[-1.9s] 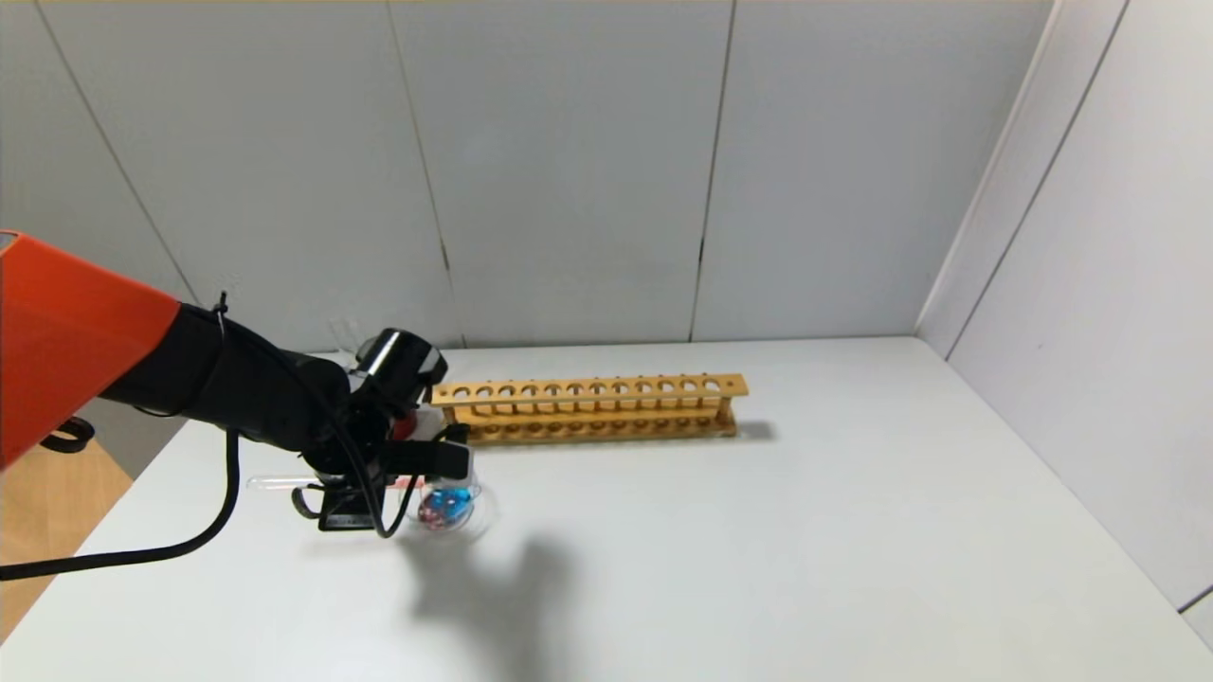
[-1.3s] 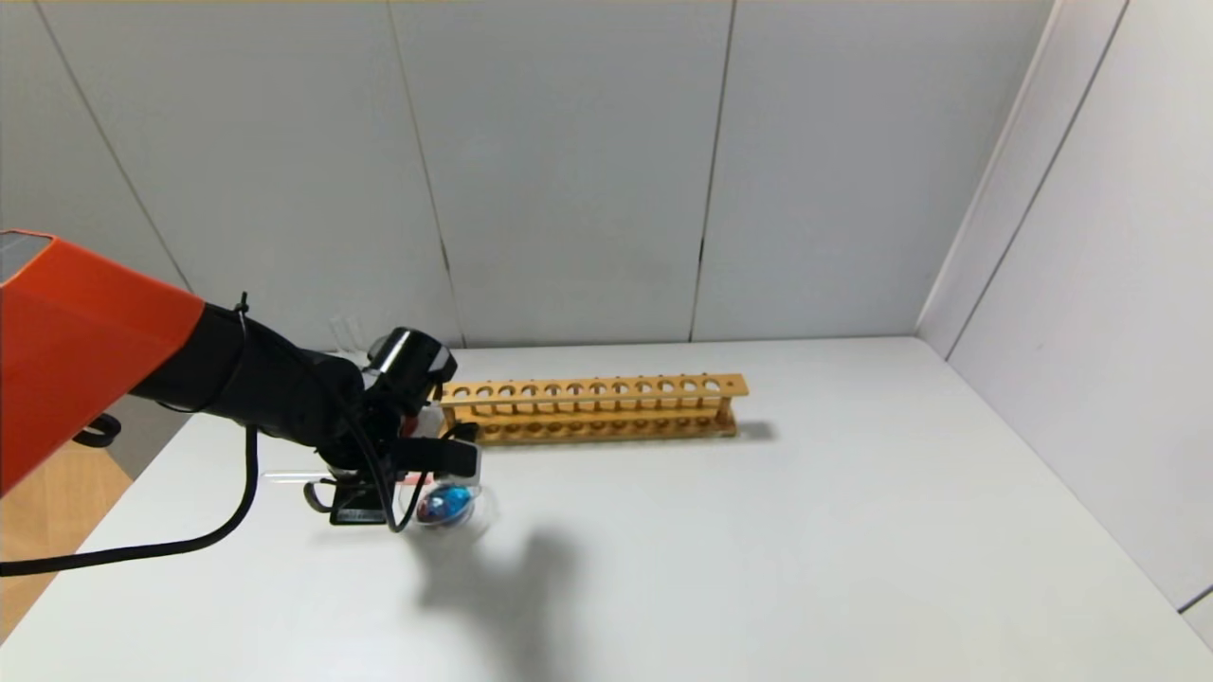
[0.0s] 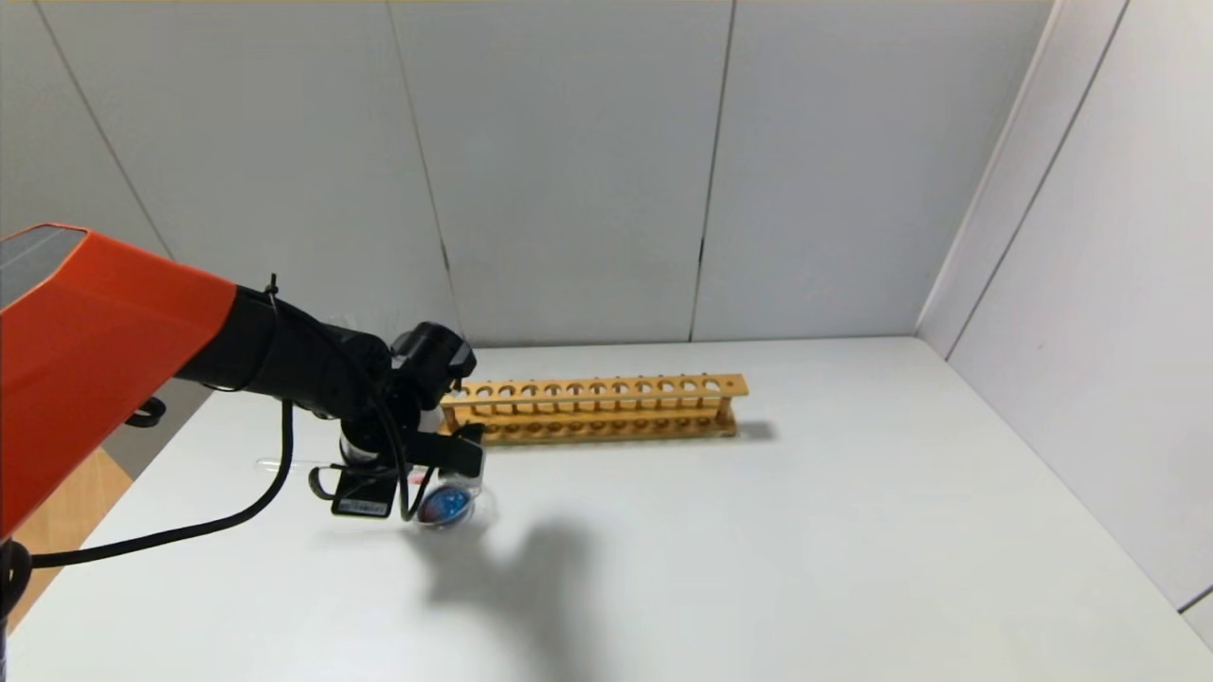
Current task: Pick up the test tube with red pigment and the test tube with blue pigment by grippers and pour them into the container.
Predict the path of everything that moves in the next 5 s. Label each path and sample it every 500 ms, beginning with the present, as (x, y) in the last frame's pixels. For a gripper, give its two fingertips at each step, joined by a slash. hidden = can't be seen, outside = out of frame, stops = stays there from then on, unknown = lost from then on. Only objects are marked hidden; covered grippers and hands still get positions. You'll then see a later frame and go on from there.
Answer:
glass test tube with red pigment: (347, 470) (345, 468) (338, 467) (331, 466) (333, 464) (336, 461) (339, 458) (337, 455) (334, 450) stops

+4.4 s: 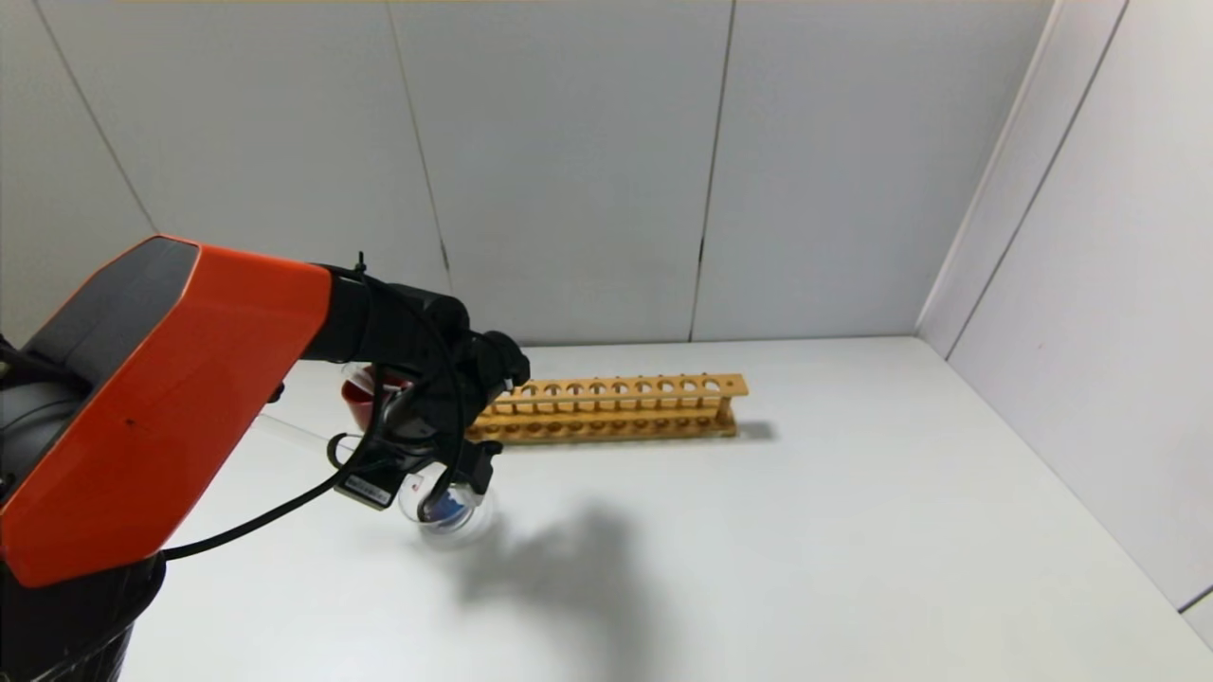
glass test tube with red pigment: (336, 447) (336, 444) (337, 439) (339, 436) (329, 430) (318, 416) (308, 286) (304, 194) (325, 249) (342, 285) (352, 312)
robot's left gripper: (373, 453)/(366, 466) (377, 451)/(371, 464) (372, 448)/(364, 460) (369, 444)/(361, 457) (395, 430)/(390, 444) (364, 395)/(369, 410) (353, 257)/(368, 261) (297, 158)/(312, 158) (320, 211)/(333, 211) (337, 243)/(349, 243) (348, 273)/(360, 274)

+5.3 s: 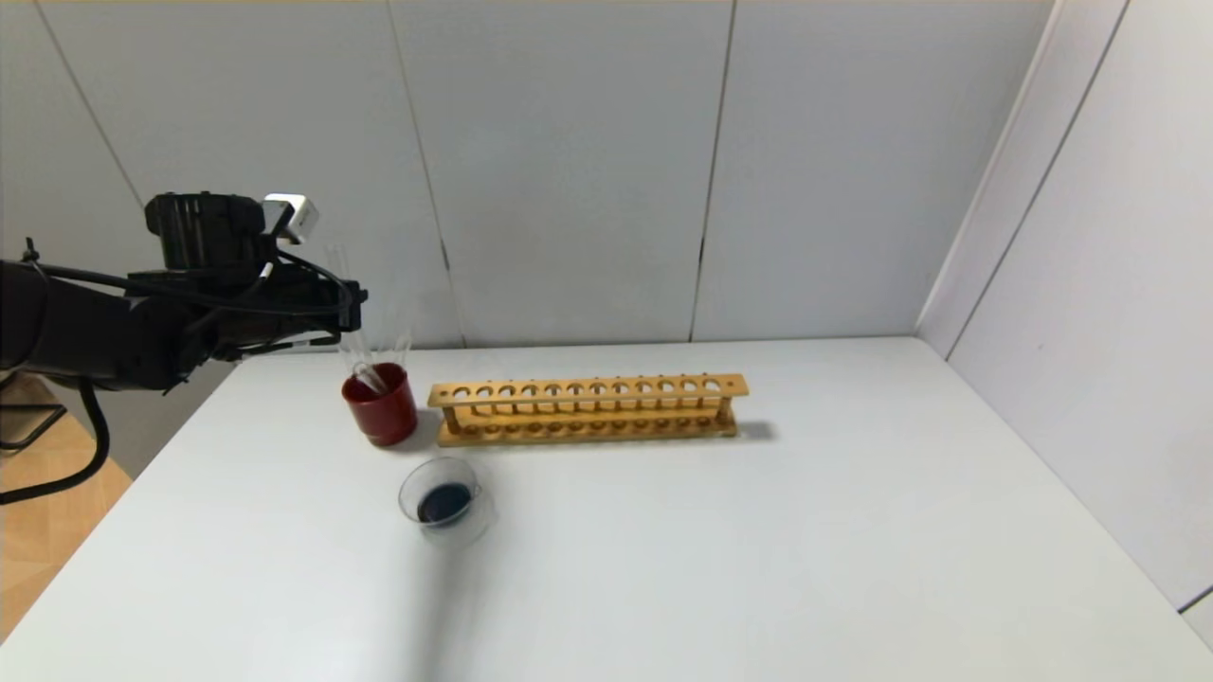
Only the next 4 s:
glass test tube with red pigment: (356, 324) (358, 329) (356, 348) (354, 368) (352, 383) stops
robot's left gripper: (348, 286)/(360, 286) (349, 289)/(361, 289) (345, 291)/(361, 292) (321, 288)/(384, 292) (264, 206)/(351, 210) outside/(88, 55) outside outside outside

